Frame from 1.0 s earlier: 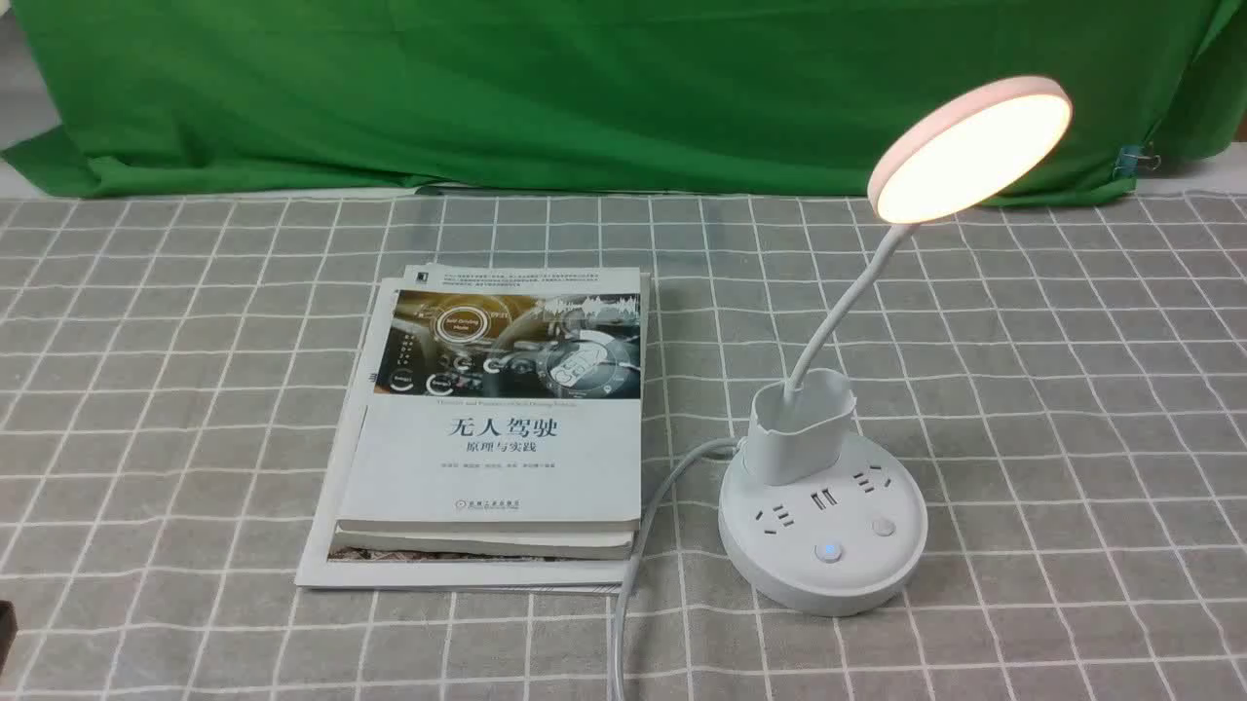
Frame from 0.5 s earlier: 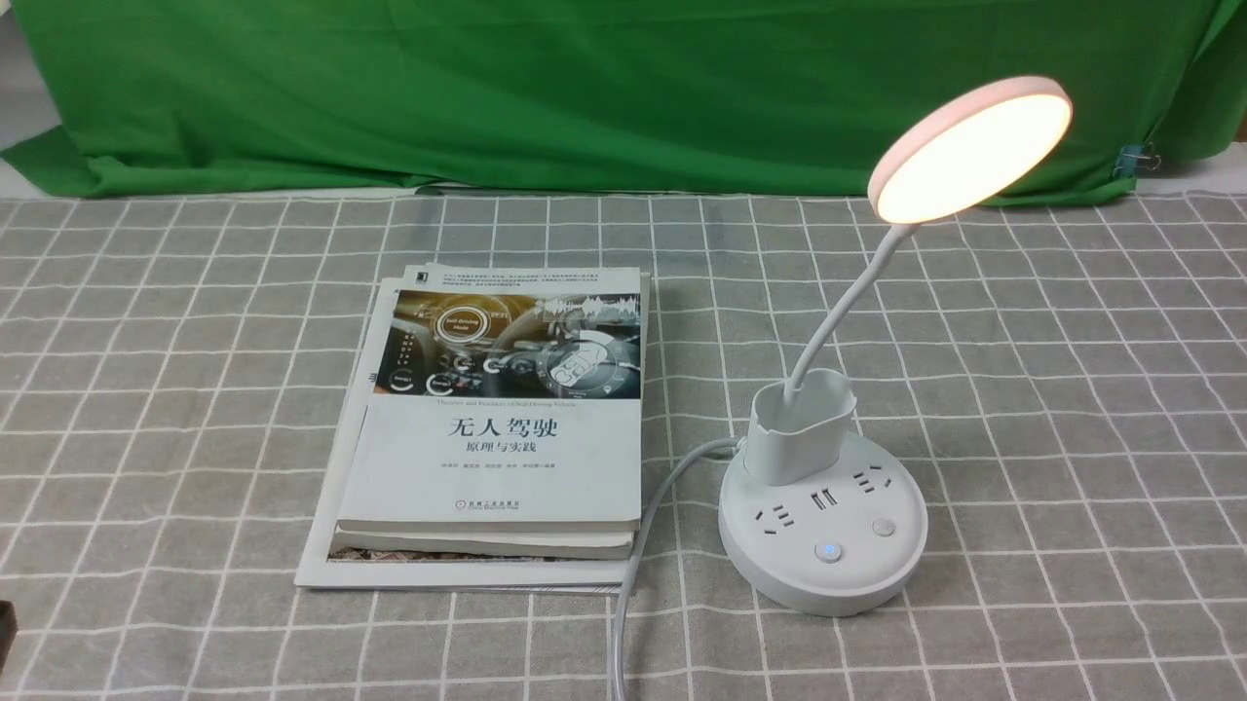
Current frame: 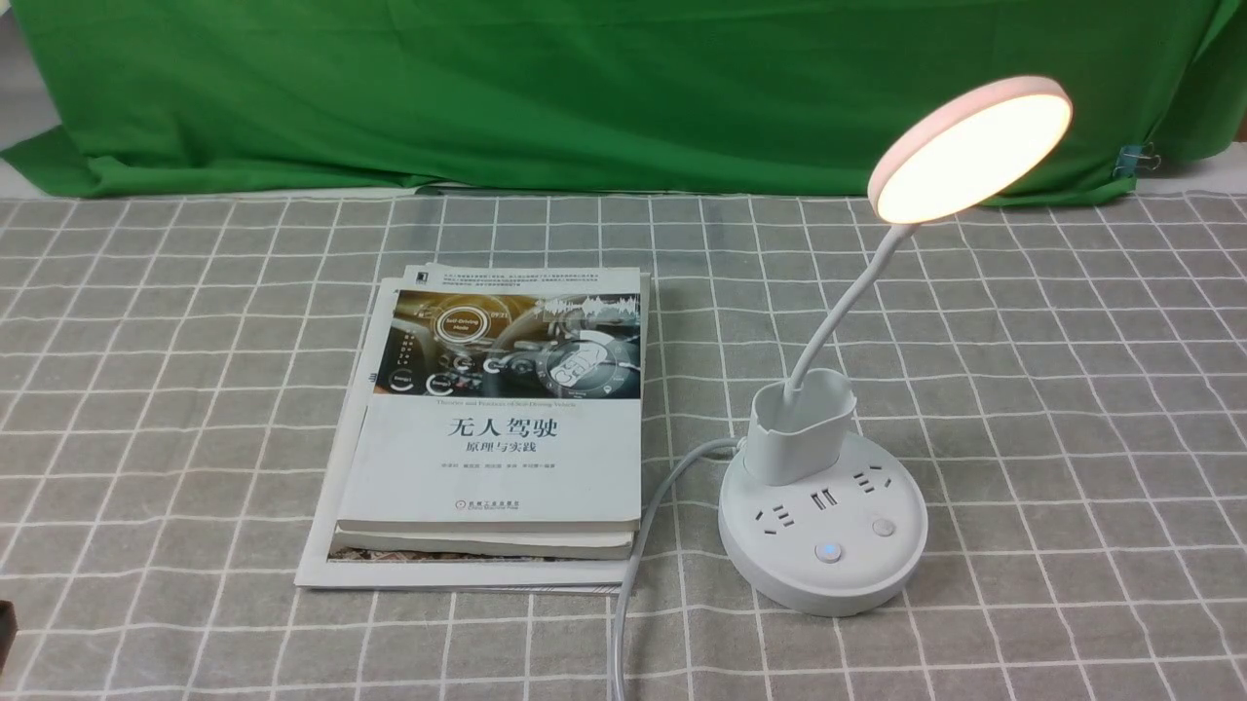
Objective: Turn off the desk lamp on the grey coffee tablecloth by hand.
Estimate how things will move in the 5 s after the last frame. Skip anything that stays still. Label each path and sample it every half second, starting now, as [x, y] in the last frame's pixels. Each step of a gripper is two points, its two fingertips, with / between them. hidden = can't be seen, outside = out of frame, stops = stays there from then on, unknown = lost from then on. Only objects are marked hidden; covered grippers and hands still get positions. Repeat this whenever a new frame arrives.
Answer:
robot's right gripper: outside outside outside [1152, 519]/[1161, 521] [975, 492]/[982, 490] [881, 501]/[888, 498] [876, 471]/[881, 469] [873, 512]/[879, 510] [884, 505]/[890, 503] [876, 506]/[882, 504] [888, 530]/[895, 528]

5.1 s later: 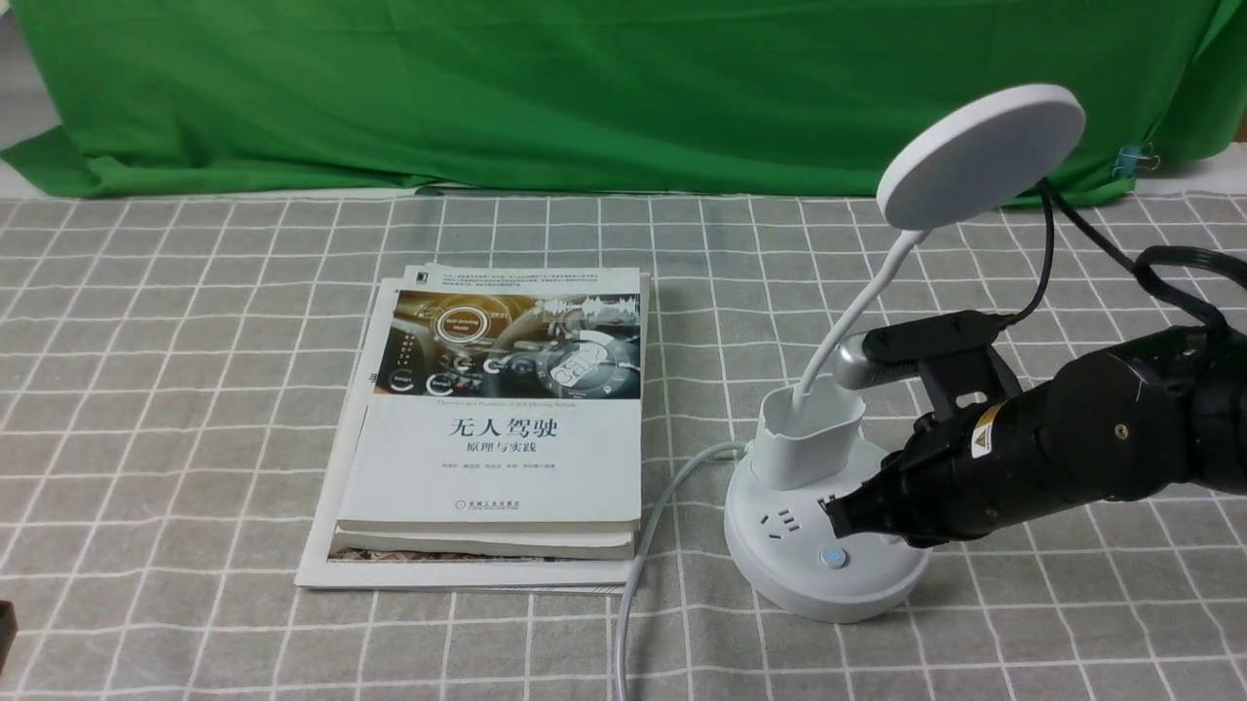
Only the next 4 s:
robot's right gripper: [884, 529]/[890, 527] [888, 502]/[894, 500] [1189, 385]/[1195, 385] outside outside outside outside outside outside

